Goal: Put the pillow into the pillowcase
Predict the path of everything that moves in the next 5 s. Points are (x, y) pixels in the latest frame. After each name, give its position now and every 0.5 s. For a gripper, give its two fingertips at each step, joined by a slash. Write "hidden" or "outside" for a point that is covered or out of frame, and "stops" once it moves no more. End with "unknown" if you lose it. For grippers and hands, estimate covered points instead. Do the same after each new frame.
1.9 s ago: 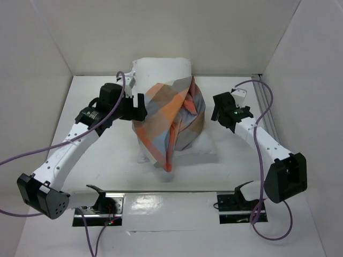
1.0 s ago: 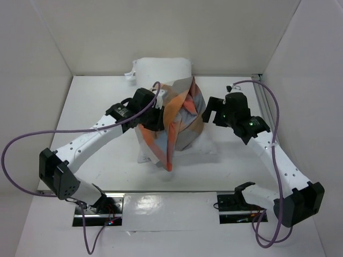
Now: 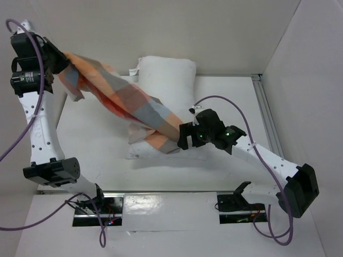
white pillow: (167, 109) (166, 108) (166, 108) (179, 109) (206, 111) stops
orange checked pillowcase: (124, 103) (108, 96) (104, 95) (111, 101) (144, 111) (148, 124) (146, 124) (136, 117) (120, 115) (144, 127) (150, 127)
robot's left gripper: (69, 56)/(69, 56) (43, 47)/(43, 47) (44, 44)/(44, 44) (62, 48)/(62, 48) (85, 79)/(97, 71) (104, 135)/(119, 127) (92, 141)/(104, 130) (90, 106)/(90, 106) (36, 56)/(36, 56) (64, 79)/(70, 74) (118, 101)/(134, 98)
robot's right gripper: (179, 144)/(194, 140) (180, 126)/(198, 123) (176, 123)/(193, 122) (187, 124)/(187, 124) (226, 101)/(245, 107) (169, 135)/(188, 129) (173, 157)/(184, 154) (174, 129)/(174, 129) (187, 99)/(187, 99) (191, 79)/(194, 79) (195, 93)/(214, 93)

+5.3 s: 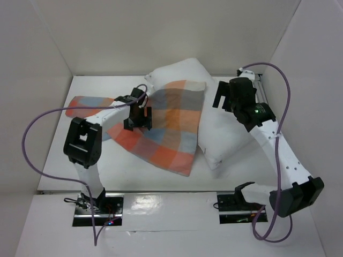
white pillow: (206, 111) (208, 111) (212, 113) (214, 115) (217, 117) stops
orange checked pillowcase: (151, 125) (135, 122) (124, 120) (120, 119) (117, 117) (121, 114) (134, 108) (146, 103) (141, 107) (137, 122) (140, 135)
robot's left gripper: (133, 130)/(149, 129) (124, 125)/(124, 125) (96, 111)/(97, 110) (118, 118)/(132, 115) (125, 163)/(140, 157) (136, 155)/(137, 154) (121, 107)/(121, 107) (61, 72)/(61, 72) (54, 53)/(54, 53) (74, 74)/(74, 74) (97, 116)/(110, 111)
robot's right gripper: (217, 100)/(237, 104) (216, 128)/(218, 128) (240, 127)/(241, 127) (197, 103)/(217, 104) (168, 142)/(185, 138) (168, 139)/(173, 137) (169, 111)/(169, 111) (217, 48)/(217, 48) (175, 38)/(175, 38) (154, 61)/(154, 61) (156, 77)/(172, 74)

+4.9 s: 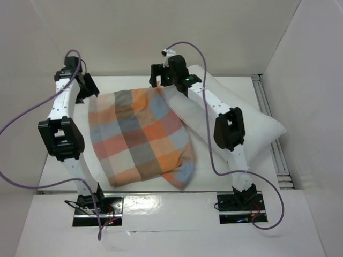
orange checked pillowcase: (140, 135) (140, 135) (140, 135) (137, 124) (137, 117) (137, 117) (137, 118) (139, 123) (137, 128) (136, 129) (134, 131)
robot's left gripper: (83, 102)/(96, 95) (113, 162)/(125, 154) (126, 174)/(128, 172) (115, 133)/(115, 133) (97, 120)/(111, 112) (98, 153)/(112, 143) (112, 151)/(112, 151) (120, 158)/(134, 148) (109, 108)/(124, 100) (134, 112)/(143, 110) (116, 108)/(116, 108)
robot's right gripper: (150, 81)/(165, 78) (165, 126)/(183, 122) (180, 172)/(195, 171) (181, 155)/(181, 155) (177, 111)/(182, 111) (174, 118)/(191, 115) (178, 124)/(196, 121) (192, 95)/(211, 96) (165, 130)/(182, 125) (166, 141)/(182, 138) (170, 145)/(170, 145)

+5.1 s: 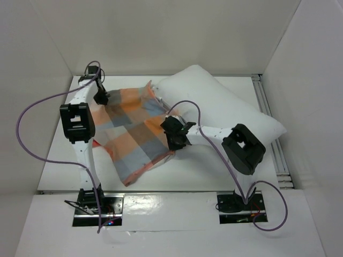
white pillow: (218, 118) (218, 117) (219, 117) (220, 121) (220, 133) (221, 143) (221, 143) (222, 143) (226, 143) (228, 144) (220, 148)
orange checked pillowcase: (133, 132) (136, 133) (140, 133) (137, 130) (125, 125) (114, 119) (113, 117) (113, 117) (113, 117) (115, 116) (118, 115)
robot's left gripper: (106, 104)/(106, 104) (105, 107)/(112, 104) (128, 116)/(139, 113) (122, 108)/(122, 108) (109, 100)/(111, 99) (126, 107)/(141, 106) (121, 150)/(135, 150) (129, 155)/(131, 155) (130, 150)/(130, 150) (130, 124)/(130, 124) (122, 112)/(122, 112)
robot's right gripper: (173, 149)/(173, 149) (170, 150)/(188, 145) (180, 95)/(198, 93) (197, 94)/(197, 94) (212, 116)/(212, 116) (193, 126)/(213, 124) (171, 117)/(190, 114) (181, 129)/(181, 129) (191, 124)/(191, 124) (196, 123)/(196, 123) (183, 136)/(183, 136)

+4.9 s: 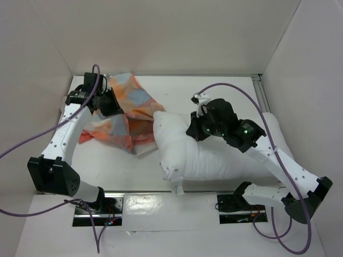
white pillow: (222, 147) (212, 152) (205, 147) (203, 139) (203, 139) (207, 140) (210, 139) (208, 137) (200, 128) (199, 123) (199, 122)
orange checked pillowcase: (116, 115) (120, 114) (115, 110) (114, 113) (113, 112) (113, 112) (113, 111) (110, 106) (108, 107) (106, 110) (104, 115)
robot's left gripper: (123, 112)/(123, 112) (118, 111)/(118, 111) (116, 112)/(116, 112) (119, 129)/(119, 129) (119, 148)/(132, 144) (127, 150)/(143, 149) (134, 145)/(140, 145) (134, 131)/(134, 131) (134, 135)/(134, 135) (134, 137)/(134, 137) (133, 133)/(144, 134)
robot's right gripper: (187, 132)/(187, 132) (178, 145)/(178, 145) (164, 136)/(164, 136) (168, 112)/(168, 112) (167, 116)/(167, 116) (169, 118)/(169, 118) (175, 116)/(175, 116) (171, 112)/(171, 112) (162, 102)/(162, 102) (159, 102)/(159, 102) (153, 112)/(153, 112)

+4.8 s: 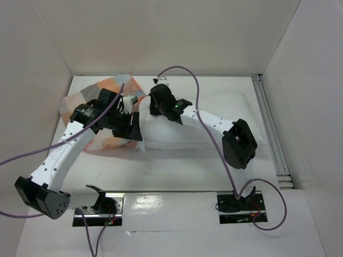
robot's left gripper: (133, 138)/(142, 139) (128, 124)/(142, 123) (137, 123)/(137, 123) (140, 114)/(140, 114) (137, 116)/(138, 116) (139, 117)/(139, 117) (146, 118)/(146, 118) (148, 132)/(148, 132) (142, 114)/(152, 114) (145, 97)/(156, 97) (154, 97)/(154, 97)
robot's right gripper: (152, 108)/(152, 108) (154, 112)/(154, 112) (153, 112)/(153, 112) (153, 106)/(153, 106) (153, 107)/(153, 107) (156, 108)/(156, 108) (156, 106)/(156, 106) (156, 108)/(156, 108) (166, 95)/(184, 98) (187, 103)/(206, 105) (196, 118)/(196, 118)

